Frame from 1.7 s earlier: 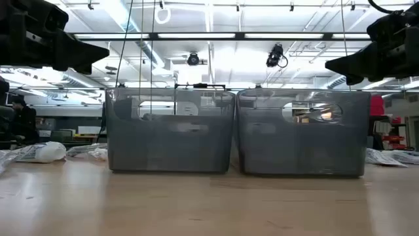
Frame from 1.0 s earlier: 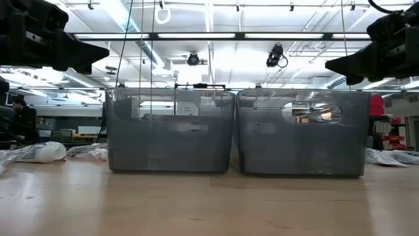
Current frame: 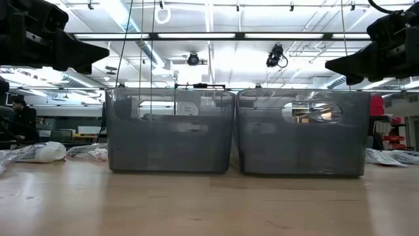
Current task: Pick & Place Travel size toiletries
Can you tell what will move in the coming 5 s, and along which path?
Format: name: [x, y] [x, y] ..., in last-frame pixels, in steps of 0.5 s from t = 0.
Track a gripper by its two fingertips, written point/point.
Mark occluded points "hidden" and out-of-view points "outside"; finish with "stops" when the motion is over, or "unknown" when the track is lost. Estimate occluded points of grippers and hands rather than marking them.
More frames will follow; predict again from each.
robot's left gripper: [108, 54]/[107, 54] [108, 54]/[107, 54] [108, 54]/[107, 54] [108, 54]/[107, 54] [108, 54]/[107, 54] [108, 54]/[107, 53] [108, 51]/[107, 50] [103, 11]/[102, 10] outside outside outside

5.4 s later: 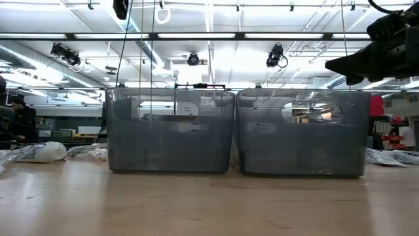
robot's left gripper: outside outside outside [152, 16]/[153, 16] [148, 24]/[148, 24] [144, 33]/[145, 33] [141, 59]/[142, 59] [139, 86]/[140, 86] [139, 100]/[140, 100] [135, 115]/[136, 114] [134, 121]/[142, 120]

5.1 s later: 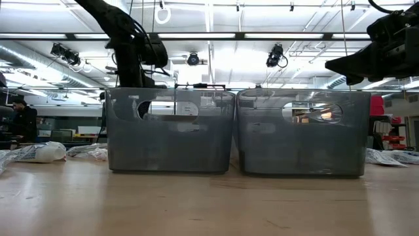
robot's left gripper: [133, 124]/[144, 124] [129, 132]/[145, 132] [128, 126]/[144, 126] [127, 142]/[142, 144] [128, 146]/[143, 148] [126, 152]/[142, 153] [129, 153]/[141, 154] [132, 153]/[139, 154] [133, 153]/[137, 153] [133, 153]/[136, 153] [132, 145]/[135, 145]

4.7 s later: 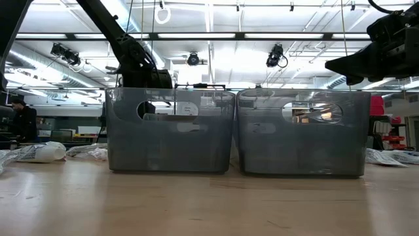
dark disposable razor: hidden hidden hidden [157, 98] [175, 87] [184, 75] [192, 62] [195, 78] [194, 103] hidden hidden
robot's left gripper: [134, 149]/[137, 149] [132, 145]/[134, 145] [141, 118]/[144, 117] [151, 103]/[153, 102] [178, 87]/[179, 86] [184, 79]/[185, 77] [191, 62]/[192, 61] [198, 83]/[199, 82] [198, 103]/[198, 103] stops

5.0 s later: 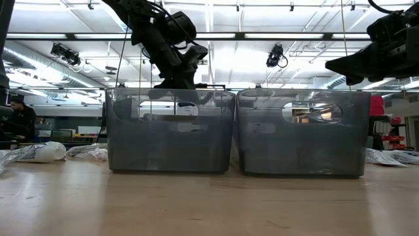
robot's left gripper: [195, 105]/[197, 103] [191, 107]/[199, 101] [190, 108]/[200, 100] [193, 106]/[197, 102] [195, 104]/[196, 104] [203, 91]/[203, 91] [193, 86]/[193, 86] [164, 85]/[164, 84] [139, 96]/[140, 96] [120, 104]/[120, 104] [101, 109]/[102, 109]

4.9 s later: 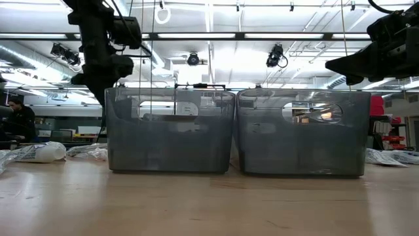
robot's left gripper: [105, 108]/[106, 108] [93, 110]/[94, 110] [75, 124]/[76, 124] [71, 128]/[73, 128] [64, 132]/[72, 135] [59, 141]/[67, 144] [54, 151]/[61, 154] [55, 152]/[61, 154] [57, 153]/[59, 154] [57, 153]/[59, 153] [65, 146]/[67, 146]

